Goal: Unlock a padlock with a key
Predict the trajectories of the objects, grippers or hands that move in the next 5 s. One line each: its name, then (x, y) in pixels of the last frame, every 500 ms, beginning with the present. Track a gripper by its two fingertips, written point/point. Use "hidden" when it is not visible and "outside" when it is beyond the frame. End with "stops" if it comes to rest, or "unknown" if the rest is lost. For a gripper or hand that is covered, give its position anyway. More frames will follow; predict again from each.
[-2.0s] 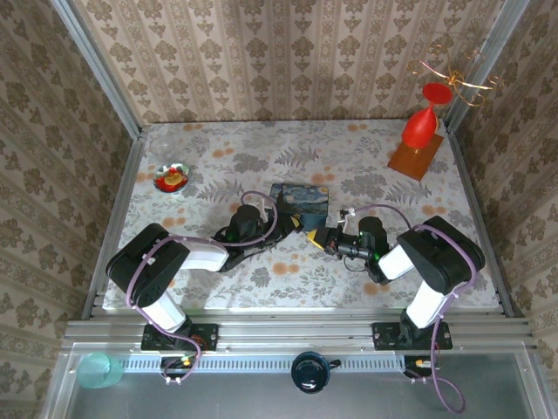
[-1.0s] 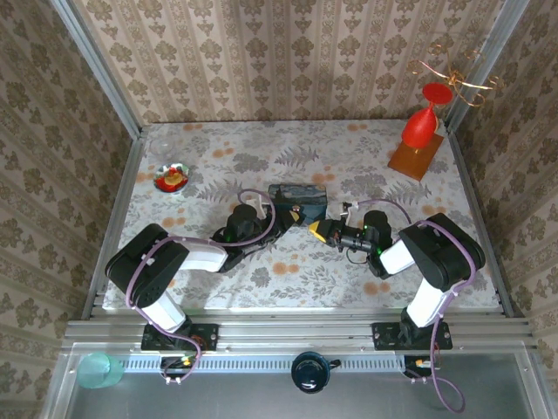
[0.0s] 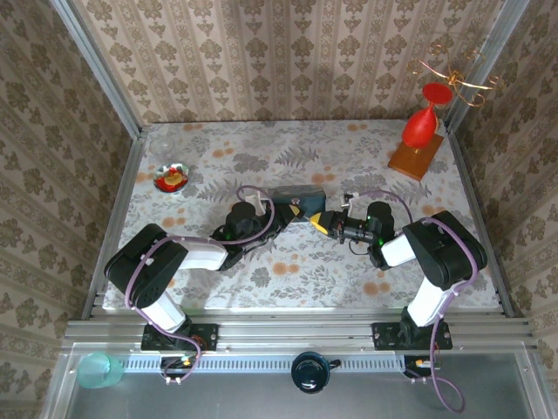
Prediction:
small black padlock: (297, 213) (297, 212) (298, 212) (298, 213) (298, 214) (299, 214) (299, 212) (300, 212) (300, 214) (298, 219) (294, 227)
small silver key: (307, 220) (307, 219) (305, 221) (306, 221) (306, 220) (308, 219) (308, 217) (307, 217) (307, 219) (304, 225) (298, 233)
robot's left gripper: (298, 210)/(299, 209) (298, 209)/(299, 208) (299, 209)/(300, 208) (299, 211)/(300, 210) (299, 211)/(300, 210) (301, 212)/(301, 211) (301, 209)/(301, 208) (301, 208)/(301, 207) (303, 211)/(304, 209) (300, 219)/(301, 218) (290, 225)/(292, 224)
robot's right gripper: (311, 217)/(311, 218) (310, 217)/(310, 218) (305, 221)/(306, 221) (310, 219)/(310, 219) (311, 215)/(311, 215) (312, 210)/(312, 211) (314, 208)/(314, 208) (314, 209)/(314, 209) (312, 213)/(312, 213) (313, 219)/(318, 220) (307, 244)/(315, 237)

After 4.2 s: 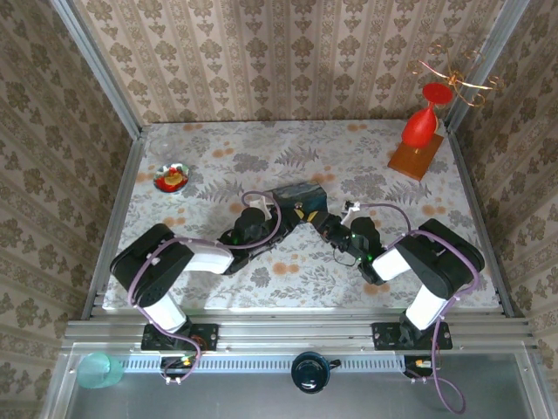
blue Starry Night tin box: (298, 203) (295, 207) (291, 211) (289, 215) (289, 215) (288, 215) (288, 214) (287, 212) (286, 210) (289, 206) (290, 205)
small black padlock: (301, 215) (296, 222) (292, 230) (288, 236) (287, 235) (287, 234) (286, 233) (282, 235) (277, 237) stops
small silver key: (308, 220) (302, 228) (295, 237) (290, 243) (289, 243) (289, 242) (290, 241) (286, 243) (281, 246) (278, 246) (277, 244)
robot's left gripper: (302, 213)/(303, 212) (296, 222)/(297, 222) (289, 225)/(291, 224) (287, 230)/(289, 229) (286, 229)/(287, 229) (286, 230)/(287, 229) (285, 229)/(286, 228) (282, 232)/(283, 232) (277, 233)/(279, 233) (280, 230)/(281, 229) (271, 239)/(281, 238)
robot's right gripper: (309, 214)/(311, 217) (312, 223)/(319, 221) (300, 251)/(308, 242) (290, 246)/(298, 238) (291, 242)/(297, 236) (291, 240)/(294, 237) (290, 239)/(291, 239) (286, 244)/(287, 244) (287, 244)/(296, 242) (296, 238)/(308, 237) (296, 237)/(307, 236)

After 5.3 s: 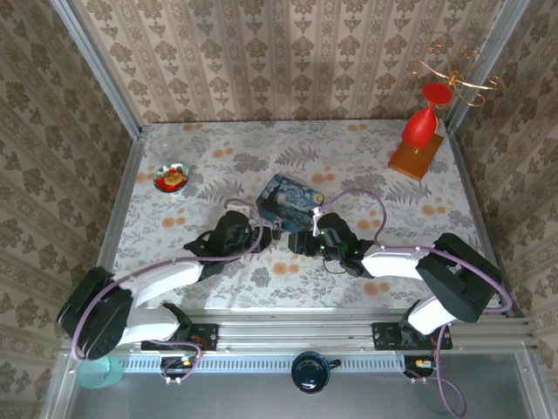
blue Starry Night tin box: (290, 204) (289, 203) (290, 202) (292, 199) (296, 198) (301, 194) (302, 193) (302, 193) stops
small black padlock: (276, 231) (276, 231) (279, 230) (281, 229) (286, 227) (295, 225) (311, 221) (315, 218) (316, 215) stops
robot's left gripper: (253, 229)/(268, 228) (217, 225)/(233, 222) (215, 230)/(231, 227) (223, 208)/(240, 203) (254, 181)/(271, 180) (271, 185)/(285, 185) (272, 197)/(287, 195) (272, 199)/(287, 196) (272, 202)/(287, 199) (270, 202)/(285, 199) (267, 202)/(282, 199)
robot's right gripper: (289, 237)/(300, 236) (279, 234)/(291, 234) (276, 232)/(286, 233) (282, 228)/(284, 228) (288, 227)/(289, 227) (297, 223)/(298, 223) (313, 219)/(314, 219) (314, 217)/(315, 217) (315, 211)/(316, 212) stops

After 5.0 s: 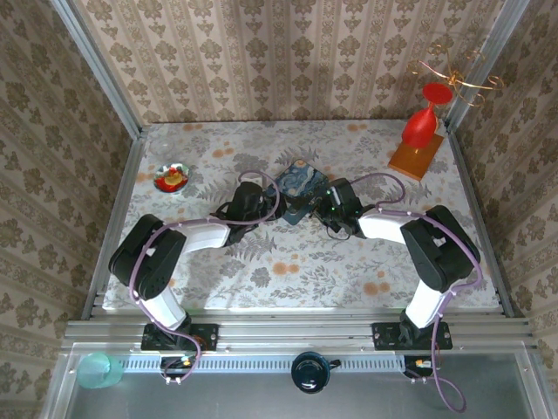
small black padlock: (320, 212) (331, 209) (332, 210) (332, 209) (329, 211) (319, 220) (318, 217) (319, 214) stops
robot's left gripper: (267, 202)/(282, 199) (251, 211)/(268, 208) (253, 209)/(270, 206) (253, 209)/(270, 206) (258, 207)/(275, 205) (272, 191)/(293, 189) stops
robot's right gripper: (317, 209)/(317, 209) (329, 207)/(330, 207) (329, 208)/(330, 209) (328, 207)/(328, 208) (327, 212)/(328, 213) (314, 223)/(315, 223) (319, 215)/(320, 216) (317, 213)/(317, 213) (315, 209)/(315, 209) stops

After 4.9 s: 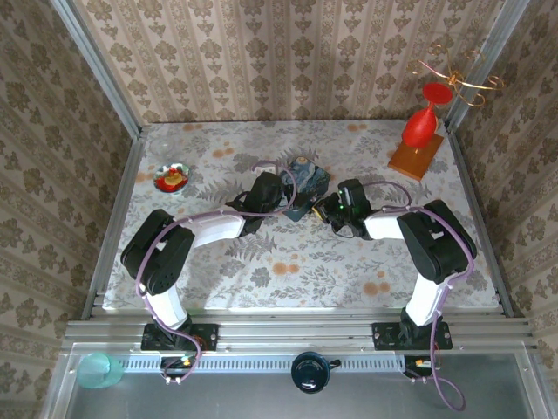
blue Starry Night tin box: (300, 189) (303, 190) (304, 190) (284, 199) (275, 207) (275, 207) (276, 206) (275, 207) stops
small black padlock: (320, 209) (323, 210) (323, 209) (303, 216) (297, 222) (299, 220) stops
robot's left gripper: (270, 191)/(291, 187) (267, 198)/(288, 194) (268, 198)/(289, 194) (242, 212)/(264, 208) (226, 207)/(251, 204) (254, 195)/(278, 197) (256, 196)/(279, 197) (256, 201)/(279, 199) (254, 203)/(277, 200) stops
robot's right gripper: (317, 206)/(317, 207) (321, 208)/(321, 209) (322, 209)/(323, 209) (304, 217)/(304, 218) (297, 224)/(298, 224) (297, 223)/(298, 223) (302, 219)/(302, 219) (304, 215)/(304, 215) (302, 217)/(302, 217) (301, 215)/(301, 215) (303, 219)/(304, 220)

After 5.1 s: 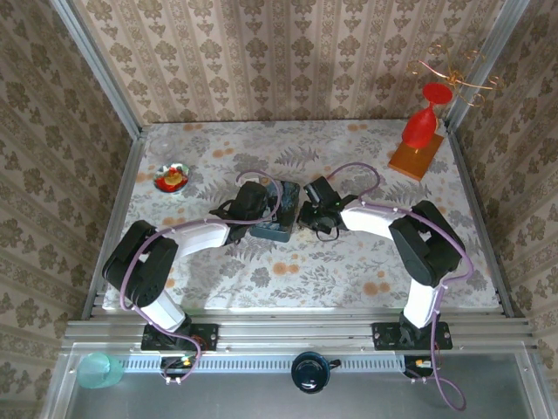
small black padlock: (303, 220) (319, 224) (336, 229) (334, 231) stops
robot's left gripper: (252, 204)/(274, 200) (246, 199)/(270, 198) (201, 225)/(226, 221) (187, 226)/(214, 221) (170, 220)/(201, 211) (154, 208)/(187, 200) (154, 217)/(186, 211) (160, 207)/(191, 203) (161, 196)/(191, 192) stops
robot's right gripper: (304, 220)/(304, 220) (328, 227)/(329, 227) (342, 232)/(343, 232) (337, 229)/(352, 230) (342, 205)/(374, 207) (356, 198)/(389, 195) (360, 204)/(392, 198) (363, 199)/(393, 193) (367, 198)/(396, 194) (371, 192)/(401, 191) (371, 192)/(401, 191)

